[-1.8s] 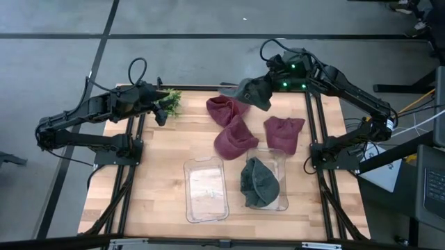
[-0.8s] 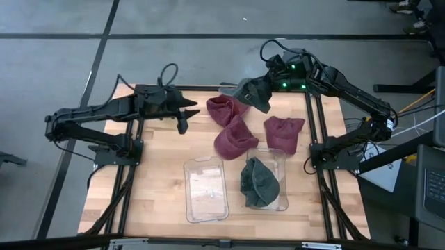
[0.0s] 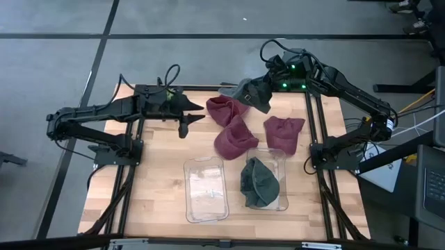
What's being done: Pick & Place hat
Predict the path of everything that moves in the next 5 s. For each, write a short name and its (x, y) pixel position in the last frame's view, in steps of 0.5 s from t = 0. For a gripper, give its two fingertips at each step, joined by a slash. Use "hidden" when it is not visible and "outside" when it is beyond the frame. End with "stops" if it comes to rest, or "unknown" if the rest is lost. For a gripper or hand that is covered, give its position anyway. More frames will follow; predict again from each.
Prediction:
dark green cap: (249, 94) (248, 96) (248, 98) (239, 111) (236, 115) (232, 113) (232, 113) (236, 96) (245, 94) (248, 95) (250, 99)
robot's left gripper: (204, 109)/(206, 116) (209, 112)/(208, 120) (209, 112)/(208, 120) (209, 113)/(208, 121) (209, 115)/(207, 123) (209, 107)/(207, 116) (208, 107)/(207, 116) (217, 97)/(219, 105) (231, 95)/(235, 103) (240, 93)/(244, 101) (234, 86)/(240, 93)
robot's right gripper: (252, 82)/(252, 82) (251, 83)/(251, 83) (249, 87)/(249, 87) (244, 99)/(244, 99) (244, 105)/(244, 105) (240, 98)/(240, 98) (240, 99)/(240, 99) (240, 85)/(240, 85) (244, 83)/(244, 83) (246, 86)/(246, 86) (246, 88)/(246, 88)

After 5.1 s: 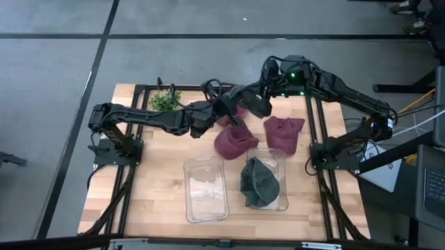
dark green cap: (250, 100) (248, 102) (245, 104) (240, 107) (227, 99) (226, 98) (227, 100) (227, 101) (230, 103) (234, 105) (243, 105)
robot's left gripper: (234, 86)/(240, 92) (235, 86)/(240, 92) (239, 90)/(239, 91) (235, 88)/(236, 88) (217, 80)/(217, 80) (216, 79)/(216, 79) (219, 80)/(219, 80) (220, 81)/(220, 81) (224, 85)/(224, 85) (212, 88)/(215, 93) (194, 96)/(198, 104)
robot's right gripper: (245, 88)/(245, 88) (245, 90)/(245, 90) (244, 91)/(244, 91) (244, 92)/(244, 90) (247, 92)/(247, 88) (243, 107)/(245, 95) (235, 107)/(239, 95) (233, 103)/(237, 94) (235, 99)/(235, 99) (236, 99)/(236, 99) (244, 94)/(244, 94)

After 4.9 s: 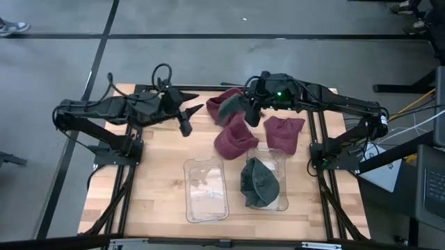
dark green cap: (236, 107) (267, 98) (277, 108) (281, 122) (284, 139) (277, 162) (272, 178) (271, 182) (270, 186) stops
robot's left gripper: (199, 96)/(203, 104) (177, 93)/(181, 100) (163, 90)/(168, 97) (162, 92)/(167, 99) stops
robot's right gripper: (239, 97)/(239, 97) (269, 87)/(269, 87) (286, 96)/(286, 96) (287, 109)/(287, 109) (289, 131)/(289, 131) (285, 155)/(285, 155) (288, 178)/(288, 178) (282, 188)/(282, 188) (280, 188)/(280, 188) (274, 193)/(278, 190) (275, 178)/(280, 172)

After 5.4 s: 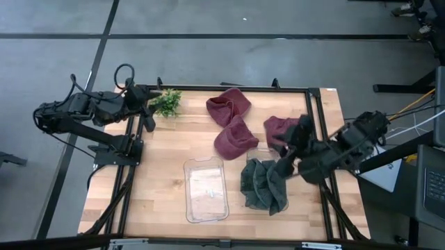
robot's left gripper: (164, 95)/(168, 102) (183, 111)/(186, 119) (198, 116)/(199, 123) (205, 120)/(204, 127) (208, 116)/(206, 122) (213, 118)/(211, 124) (214, 118)/(211, 123) (216, 116)/(214, 122) (214, 117)/(212, 122) (215, 115)/(213, 120) (213, 120)/(213, 120)
robot's right gripper: (269, 143)/(272, 136) (276, 108)/(280, 102) (279, 100)/(283, 93) stops

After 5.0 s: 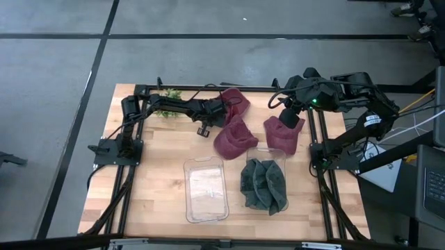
maroon cap: (229, 107) (227, 106) (220, 105) (212, 103) (211, 105) (219, 111) (223, 115) (223, 116) (224, 116) (225, 116) (227, 119)
robot's left gripper: (213, 120)/(213, 120) (214, 112)/(214, 112) (212, 99)/(212, 99) (211, 95)/(211, 95) (208, 90)/(208, 90) (210, 89)/(210, 89) (214, 99)/(214, 99) (214, 100)/(214, 100) (214, 100)/(214, 100) (214, 100)/(214, 100) (218, 104)/(218, 104)
robot's right gripper: (279, 99)/(282, 93) (279, 99)/(282, 93) (279, 99)/(282, 93) (279, 99)/(282, 93) (274, 110)/(277, 104) (266, 120)/(269, 115) (255, 121)/(257, 116) (236, 117)/(238, 111) (231, 121)/(233, 113) (238, 122)/(241, 110) (238, 123)/(240, 114)

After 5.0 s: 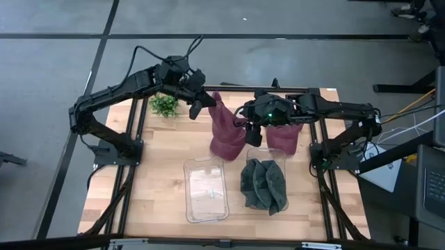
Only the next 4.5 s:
maroon cap: (227, 119) (225, 119) (229, 122) (231, 130) (232, 139) (233, 148) (237, 150) (241, 149) (245, 149) (248, 149)
robot's left gripper: (218, 104)/(218, 104) (217, 104)/(217, 104) (210, 111)/(210, 112) (209, 111)/(208, 113) (212, 95)/(212, 97) (220, 103)/(220, 104) (226, 110)/(226, 111) (236, 107)/(235, 108) (237, 117)/(236, 119) (235, 134)/(235, 135)
robot's right gripper: (238, 123)/(240, 114) (238, 122)/(238, 122) (243, 114)/(243, 114) (243, 108)/(243, 108) (242, 125)/(242, 125) (241, 141)/(241, 141) (255, 130)/(255, 130) stops

